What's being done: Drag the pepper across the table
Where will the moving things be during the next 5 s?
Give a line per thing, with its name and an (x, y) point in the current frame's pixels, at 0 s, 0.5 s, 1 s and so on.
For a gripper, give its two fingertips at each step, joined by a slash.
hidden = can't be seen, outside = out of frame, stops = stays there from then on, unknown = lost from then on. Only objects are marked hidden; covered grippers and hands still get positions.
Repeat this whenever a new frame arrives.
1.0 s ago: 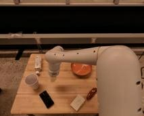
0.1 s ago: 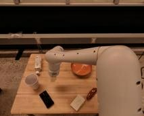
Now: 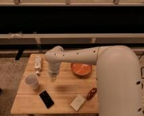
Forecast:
robot's right gripper: (52, 82)/(52, 81) (52, 82)/(52, 81) (52, 82)/(52, 81) (52, 82)/(52, 81) (52, 82)/(52, 81) (52, 82)/(52, 81) (52, 82)/(52, 81) (55, 81)/(54, 80) (69, 83)/(69, 81) (85, 86)/(85, 85) (102, 95)/(98, 85)

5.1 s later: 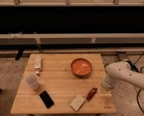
dark red pepper: (92, 94) (92, 94) (92, 94) (92, 94) (91, 94) (90, 94) (91, 93) (94, 89) (96, 86) (99, 82) (99, 79)
robot's right gripper: (103, 97)/(98, 86) (103, 98)/(96, 83) (102, 96)/(95, 81) (100, 96)/(94, 82) (97, 94)/(93, 87) (96, 91)/(94, 89) (97, 90)/(96, 87) (100, 87)/(99, 85) (103, 84)/(102, 81) (106, 81)/(105, 79) (108, 81)/(105, 72)

